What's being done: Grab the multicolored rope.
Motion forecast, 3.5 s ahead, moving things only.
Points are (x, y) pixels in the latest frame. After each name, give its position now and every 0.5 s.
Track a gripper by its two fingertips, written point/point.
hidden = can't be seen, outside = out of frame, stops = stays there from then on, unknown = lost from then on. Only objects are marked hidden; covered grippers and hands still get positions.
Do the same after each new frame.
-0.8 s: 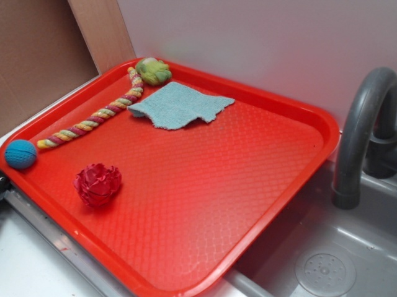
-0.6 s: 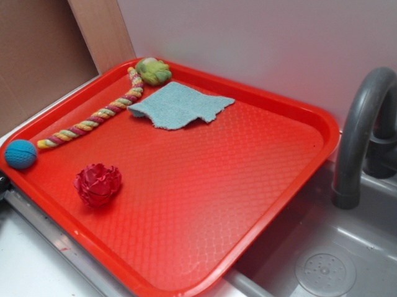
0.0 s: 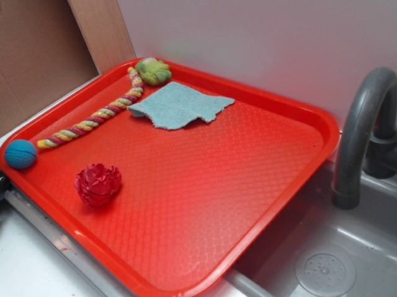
multicolored rope: (102, 116) (102, 116) (102, 116) (102, 116) (103, 116) (103, 116) (93, 108) (98, 64)
robot's right gripper: outside (10, 25)/(36, 32) (60, 81)/(87, 93) (83, 103)/(109, 117) (90, 106)/(113, 117) (101, 107)/(114, 113) (91, 86)/(102, 92) (69, 17)/(83, 21)

